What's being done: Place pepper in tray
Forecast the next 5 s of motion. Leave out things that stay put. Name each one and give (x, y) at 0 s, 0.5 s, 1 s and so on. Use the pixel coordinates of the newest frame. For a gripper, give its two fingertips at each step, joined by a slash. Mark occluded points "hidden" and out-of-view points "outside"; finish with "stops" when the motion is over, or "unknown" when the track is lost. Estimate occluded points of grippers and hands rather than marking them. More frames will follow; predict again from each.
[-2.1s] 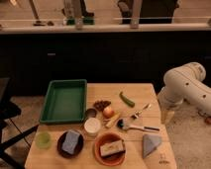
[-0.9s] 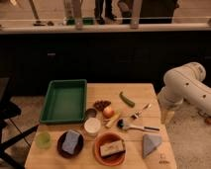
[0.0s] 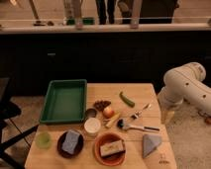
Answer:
robot's right gripper: (163, 124)/(157, 100) (163, 124)/(157, 100) (163, 124)/(157, 100) (158, 123)/(152, 100) (152, 122)/(146, 100) (148, 121)/(142, 100) (145, 121)/(137, 100) (141, 119)/(133, 99) (136, 118)/(129, 99) (133, 118)/(127, 99) (132, 117)/(127, 99)

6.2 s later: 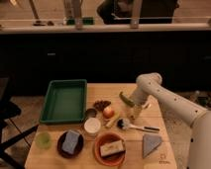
green chili pepper: (127, 100) (127, 100) (127, 100) (127, 100) (127, 100) (127, 100) (127, 100) (125, 101) (121, 100) (114, 98) (112, 98)
robot's right gripper: (134, 118)/(128, 101) (134, 119)/(127, 102) (134, 117)/(129, 100) (133, 115)/(130, 98) (131, 114)/(132, 98) (130, 112)/(131, 96) (130, 114)/(131, 98) (130, 112)/(130, 102) (129, 107)/(129, 106) (130, 105)/(130, 104) (128, 105)/(128, 103)

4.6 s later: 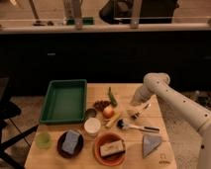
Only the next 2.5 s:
robot's right gripper: (131, 105)/(131, 104) (126, 104)/(126, 103) (124, 106)/(124, 98) (122, 108)/(124, 91) (120, 107)/(123, 89) (119, 106)/(121, 89)

